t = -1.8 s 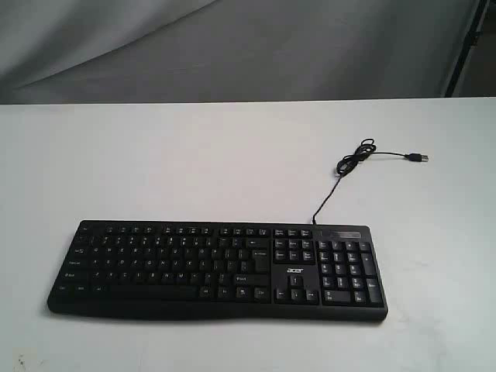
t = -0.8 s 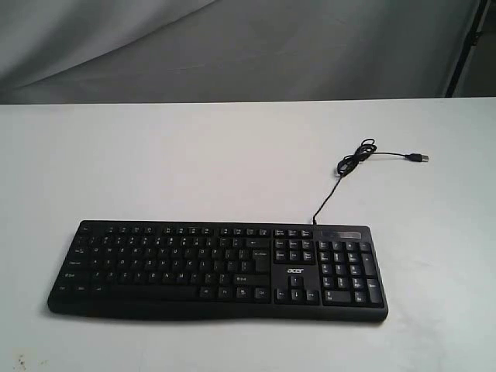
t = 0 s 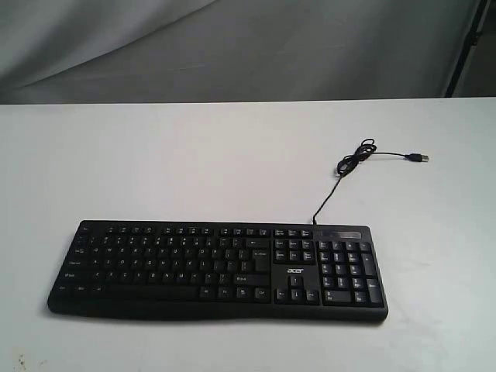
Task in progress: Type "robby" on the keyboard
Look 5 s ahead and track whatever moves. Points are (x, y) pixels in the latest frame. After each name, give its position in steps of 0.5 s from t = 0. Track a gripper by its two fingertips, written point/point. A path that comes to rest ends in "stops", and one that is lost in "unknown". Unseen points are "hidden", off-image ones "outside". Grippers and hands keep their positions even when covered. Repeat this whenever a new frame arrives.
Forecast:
robot's right gripper: outside outside outside outside (110, 141)/(110, 141) (103, 202)/(103, 202) (109, 231)/(109, 231) (120, 229)/(120, 229) (123, 238)/(123, 238) (128, 238)/(128, 238) (126, 240)/(126, 240)

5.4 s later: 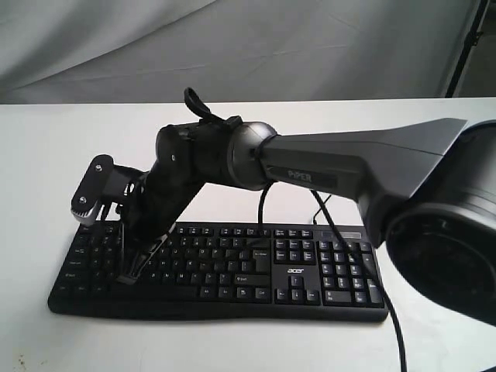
robot's right gripper: (128, 243)/(128, 243) (127, 243)/(127, 243) (127, 245)/(127, 245) (128, 246)/(128, 246) (128, 250)/(128, 250) (142, 247)/(142, 247) (188, 238)/(188, 238) (194, 240)/(194, 240) (196, 243)/(196, 243) (196, 243)/(196, 243) (194, 247)/(194, 247)

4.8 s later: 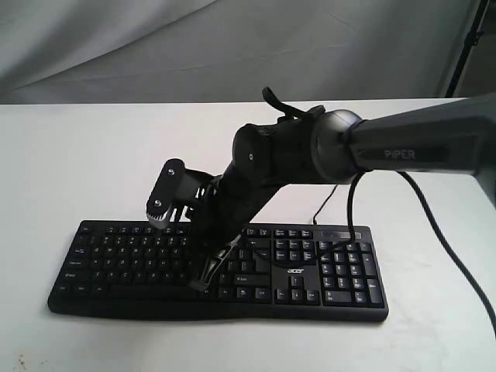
robot's right gripper: (194, 247)/(194, 247) (194, 247)/(194, 247) (194, 247)/(194, 247) (194, 247)/(194, 247) (196, 249)/(196, 249) (159, 252)/(159, 252) (145, 268)/(145, 268) (144, 267)/(144, 267) (146, 272)/(146, 272) (144, 272)/(144, 272) (139, 261)/(139, 261)

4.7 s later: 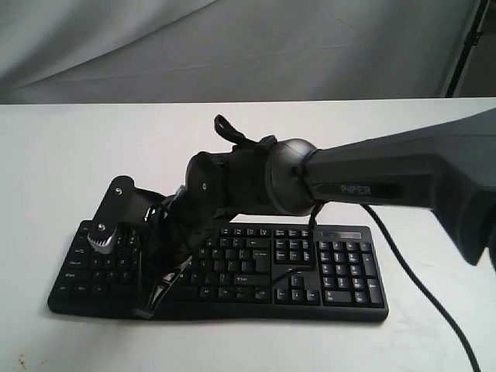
robot's right gripper: (141, 266)/(141, 266) (143, 266)/(143, 266) (146, 270)/(146, 270) (137, 256)/(137, 256) (149, 243)/(149, 243) (154, 239)/(154, 239) (156, 243)/(156, 243) (158, 247)/(158, 247) (153, 234)/(153, 234) (164, 174)/(164, 174) (255, 151)/(255, 151)

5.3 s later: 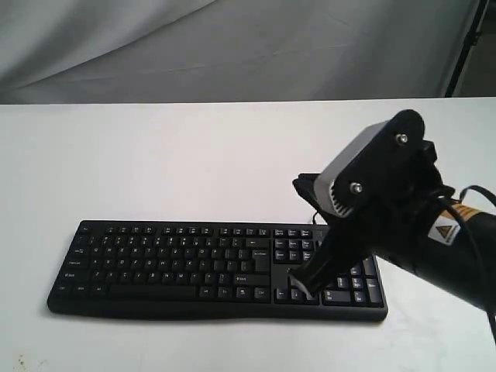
robot's right gripper: (299, 180)/(299, 180) (449, 115)/(449, 115) outside outside outside outside outside outside outside stops

